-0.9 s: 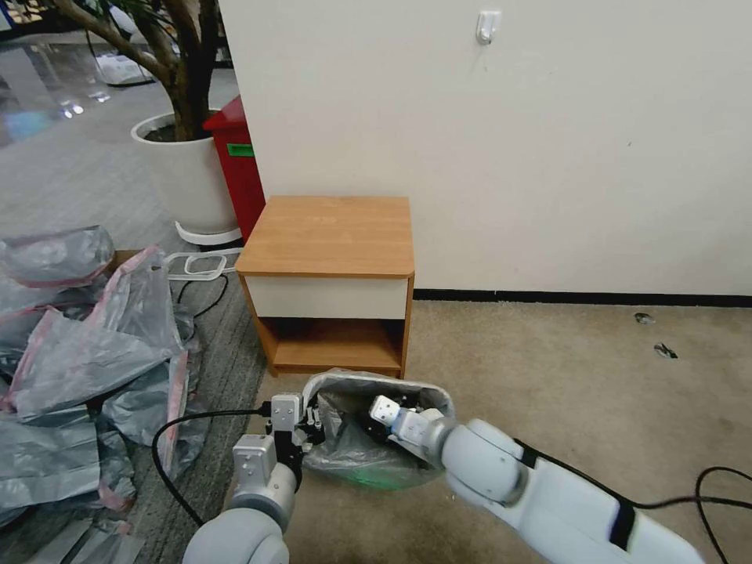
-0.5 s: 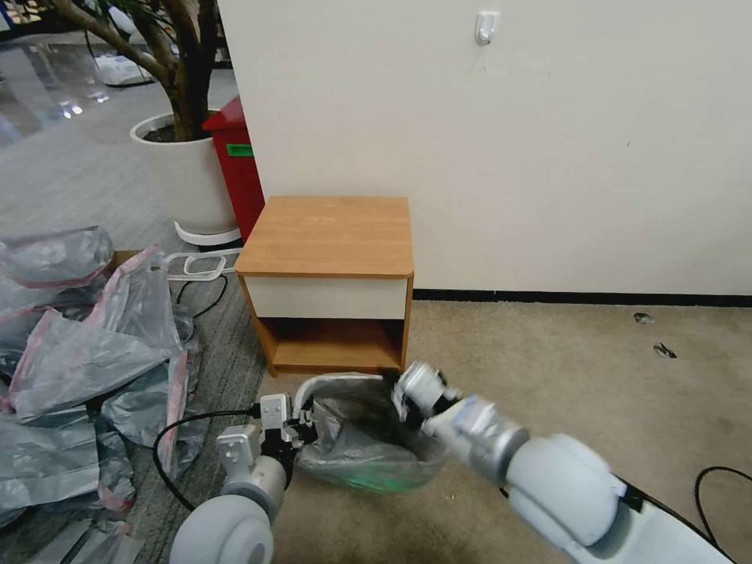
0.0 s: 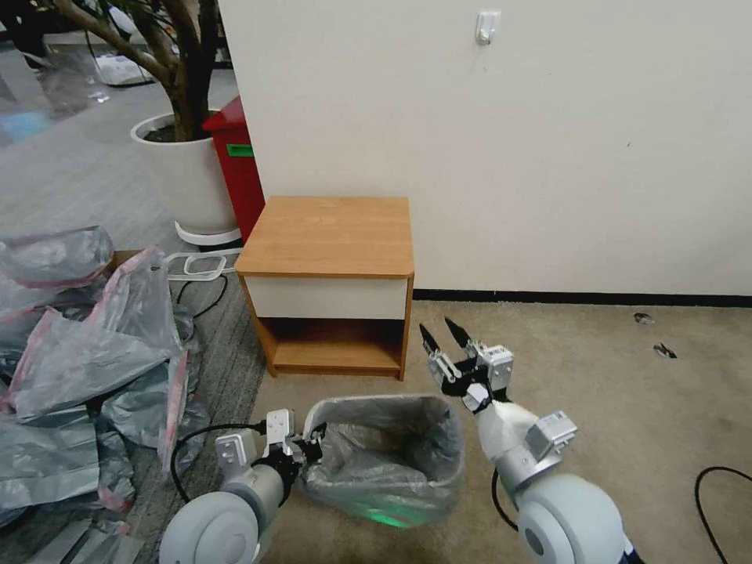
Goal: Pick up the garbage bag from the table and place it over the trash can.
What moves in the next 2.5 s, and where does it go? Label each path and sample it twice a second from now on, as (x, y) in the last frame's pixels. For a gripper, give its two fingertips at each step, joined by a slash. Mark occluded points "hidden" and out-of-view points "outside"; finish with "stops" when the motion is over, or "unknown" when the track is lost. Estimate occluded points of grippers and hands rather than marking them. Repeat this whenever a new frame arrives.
trash can with gray bag: (383, 459) (380, 479) (385, 474) (389, 467) (390, 460) (390, 458)
robot's left gripper: (324, 418)/(325, 418) (323, 440)/(324, 440) (324, 441)/(331, 439) (306, 428)/(339, 427) (279, 373)/(329, 380) (212, 359)/(268, 358)
robot's right gripper: (443, 312)/(418, 321) (456, 332)/(406, 344) (446, 344)/(397, 358) (440, 348)/(391, 363) (475, 335)/(423, 343) (547, 352)/(490, 352)

